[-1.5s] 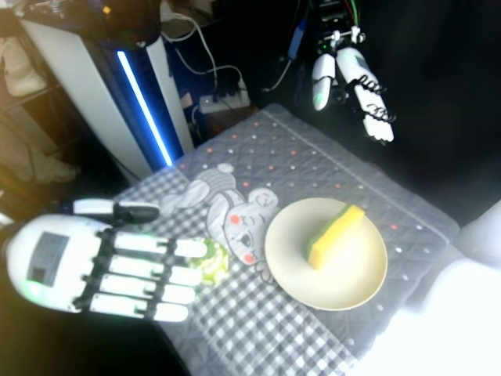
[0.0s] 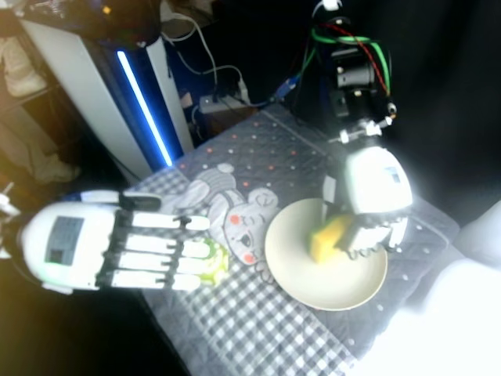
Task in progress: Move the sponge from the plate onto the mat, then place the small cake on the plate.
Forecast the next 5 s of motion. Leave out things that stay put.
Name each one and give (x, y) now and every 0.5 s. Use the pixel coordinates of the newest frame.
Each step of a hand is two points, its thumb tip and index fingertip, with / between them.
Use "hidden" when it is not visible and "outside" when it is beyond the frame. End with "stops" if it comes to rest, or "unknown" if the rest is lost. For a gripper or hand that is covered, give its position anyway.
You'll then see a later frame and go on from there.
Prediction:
yellow and green sponge: (335, 234) (312, 197) (288, 160) (278, 150) stops
left robot hand: (160, 203)/(208, 223) (161, 203)/(208, 223) (161, 202)/(208, 223) (161, 205)/(207, 225) (165, 207)/(217, 226) (173, 208)/(234, 225) (177, 230)/(241, 239) (186, 250)/(233, 261) (190, 255)/(230, 264) (247, 251)/(291, 253) (303, 247)/(351, 241)
right robot hand: (324, 221)/(345, 249) (304, 182)/(318, 211) (284, 144)/(292, 173) (269, 134)/(282, 166) (267, 128)/(302, 150) (269, 112)/(332, 114) (270, 109)/(344, 107) (269, 109)/(341, 112) (272, 112)/(340, 115) (273, 114)/(340, 118) (273, 116)/(340, 122)

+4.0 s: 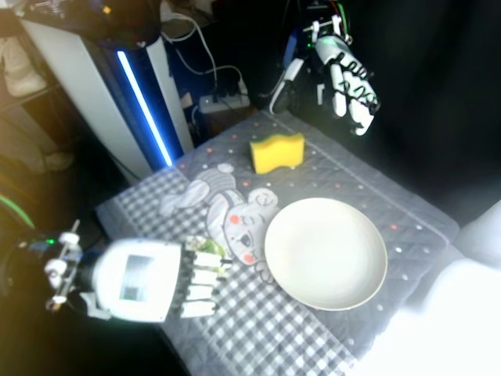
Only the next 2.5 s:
small green and white cake: (206, 259) hidden hidden hidden (330, 262) (330, 262)
left robot hand: (190, 255)/(230, 264) (247, 251)/(291, 253) (303, 247)/(351, 241) (312, 246)/(369, 245) (265, 258)/(343, 261) (233, 180)/(302, 147)
right robot hand: (272, 112)/(340, 115) (273, 114)/(340, 118) (273, 116)/(340, 122) (271, 119)/(336, 125) (274, 114)/(342, 120) (299, 89)/(381, 67)

